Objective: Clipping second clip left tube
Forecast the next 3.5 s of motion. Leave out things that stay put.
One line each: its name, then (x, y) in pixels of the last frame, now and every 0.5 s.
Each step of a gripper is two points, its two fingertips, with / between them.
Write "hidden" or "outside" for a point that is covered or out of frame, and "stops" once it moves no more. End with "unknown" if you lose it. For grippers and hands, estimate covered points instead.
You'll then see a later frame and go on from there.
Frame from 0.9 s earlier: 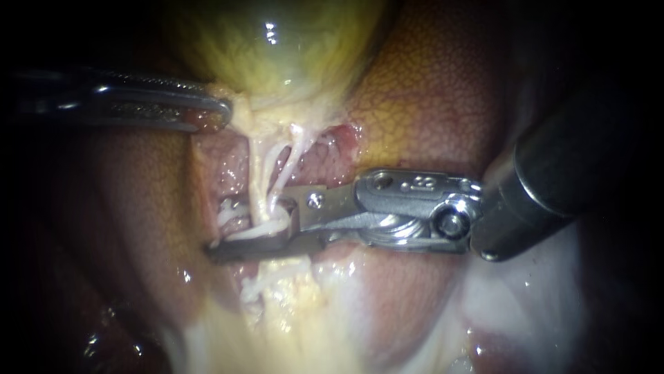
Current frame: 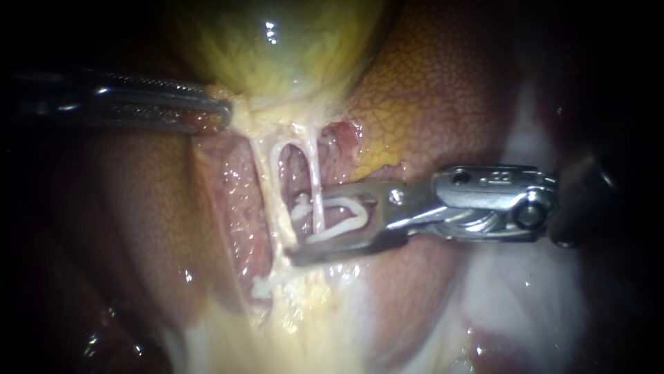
white surgical clip: (332, 218) (373, 214) (355, 217) (335, 217) (320, 214) (297, 242) (272, 266) (258, 270)
right gripper: (298, 198)/(288, 256) (336, 191)/(334, 253) (315, 192)/(314, 264) (299, 192)/(295, 260) (284, 192)/(281, 254) (256, 221)/(263, 287) (228, 250)/(239, 311) (214, 261)/(221, 311)

